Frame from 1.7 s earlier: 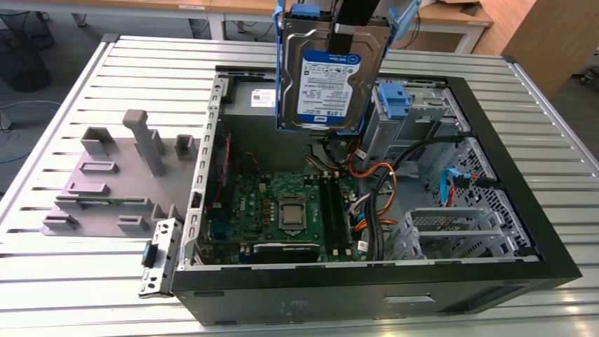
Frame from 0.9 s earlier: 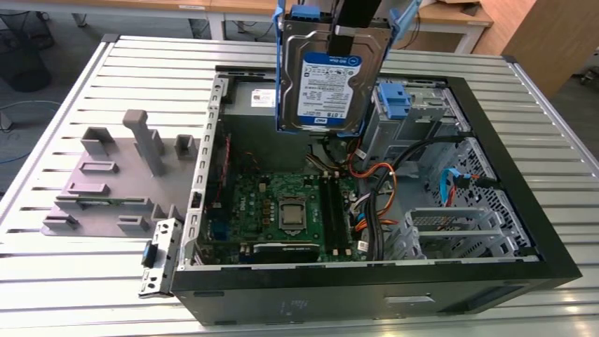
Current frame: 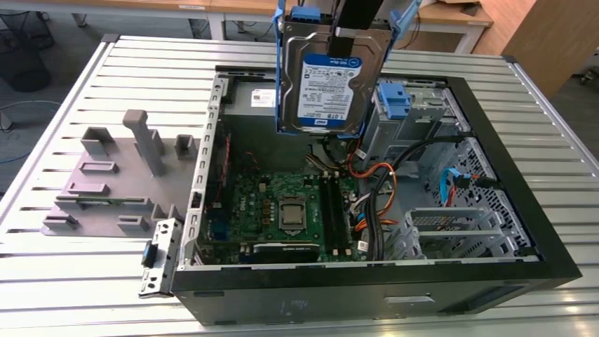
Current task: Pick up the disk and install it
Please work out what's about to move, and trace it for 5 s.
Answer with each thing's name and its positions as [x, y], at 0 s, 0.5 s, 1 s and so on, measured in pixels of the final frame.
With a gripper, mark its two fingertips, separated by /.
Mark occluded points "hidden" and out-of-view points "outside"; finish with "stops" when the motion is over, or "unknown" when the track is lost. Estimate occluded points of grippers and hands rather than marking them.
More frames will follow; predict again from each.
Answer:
hard disk in blue caddy: [330, 77] [331, 78] [331, 79] [331, 81] [331, 82] [332, 83] [332, 84] [333, 85] [334, 86] [336, 87] [345, 87]
black robot gripper: [340, 57]/[339, 48] [340, 58]/[339, 49] [340, 59]/[339, 50] [340, 60]/[339, 51] [341, 61]/[340, 52] [341, 63]/[340, 53] [342, 64]/[341, 54] [342, 66]/[341, 56] [343, 67]/[342, 57] [345, 68]/[344, 58] [353, 68]/[352, 58]

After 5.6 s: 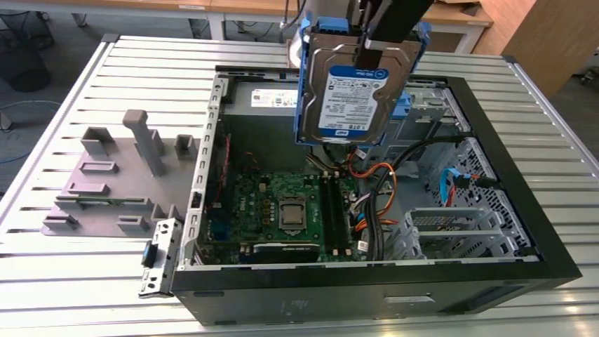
hard disk in blue caddy: [357, 88] [365, 88] [372, 89] [376, 89] [377, 89] [378, 91] [380, 94] [381, 98] stops
black robot gripper: [366, 69]/[364, 59] [375, 70]/[373, 59] [383, 70]/[381, 60] [387, 70]/[385, 60] [388, 70]/[387, 60] [389, 72]/[388, 62] [391, 76]/[389, 65] [393, 80]/[390, 69] stops

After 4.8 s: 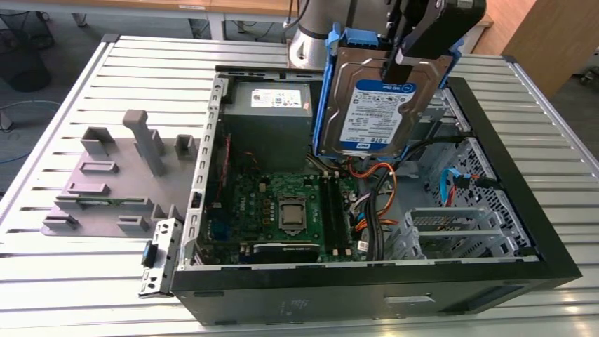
hard disk in blue caddy: [383, 101] [384, 101] [387, 101] [393, 101] [394, 101] [395, 101] [396, 101] [397, 101] [398, 104] [400, 110] [403, 119]
black robot gripper: [394, 83]/[391, 73] [396, 83]/[393, 73] [399, 84]/[396, 73] [405, 84]/[402, 74] [407, 84]/[404, 74] [408, 84]/[405, 74] [409, 84]/[406, 74] [410, 85]/[407, 74] [411, 87]/[408, 77] [413, 93]/[410, 81] [417, 103]/[413, 92]

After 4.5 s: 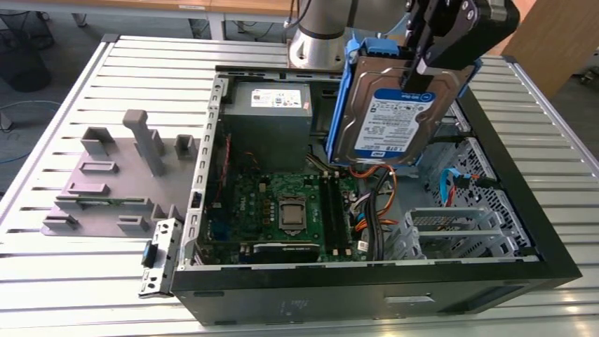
hard disk in blue caddy: [400, 110] [403, 119] [406, 127] [409, 130] [411, 134] [419, 136] [433, 136] [442, 140] [448, 148] [457, 153] [468, 155]
black robot gripper: [413, 93]/[410, 81] [417, 103]/[413, 92] [420, 111]/[417, 100] [423, 115]/[419, 104] [426, 119]/[422, 107] [435, 122]/[431, 110] [450, 122]/[445, 110] [460, 127]/[455, 114] [467, 135]/[462, 123] [477, 141]/[471, 128] [488, 143]/[483, 130]

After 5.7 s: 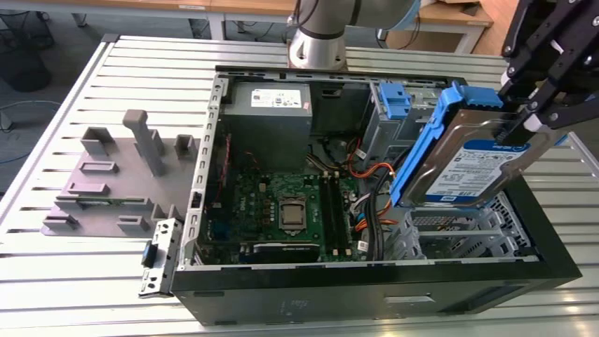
hard disk in blue caddy: [485, 156] [493, 159] [499, 162] [503, 164] [506, 165] [507, 165] stops
black robot gripper: [507, 145]/[501, 132] [517, 149]/[510, 136] [523, 152]/[516, 139] [527, 155]/[521, 142] [530, 155]/[524, 142] [531, 156]/[525, 143] [532, 158]/[525, 145] stops

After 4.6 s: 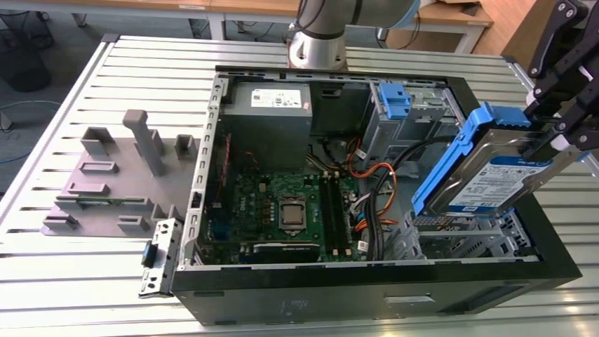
hard disk in blue caddy: [508, 168] [507, 170] [507, 171] [509, 173] [509, 175] [508, 176] [507, 177] [506, 178] stops
black robot gripper: [533, 161]/[527, 148] [532, 162]/[526, 149] [533, 164]/[526, 151] [534, 167]/[528, 154] [534, 169]/[527, 156] [533, 170]/[526, 157] [531, 172]/[525, 159] [530, 173]/[524, 159] stops

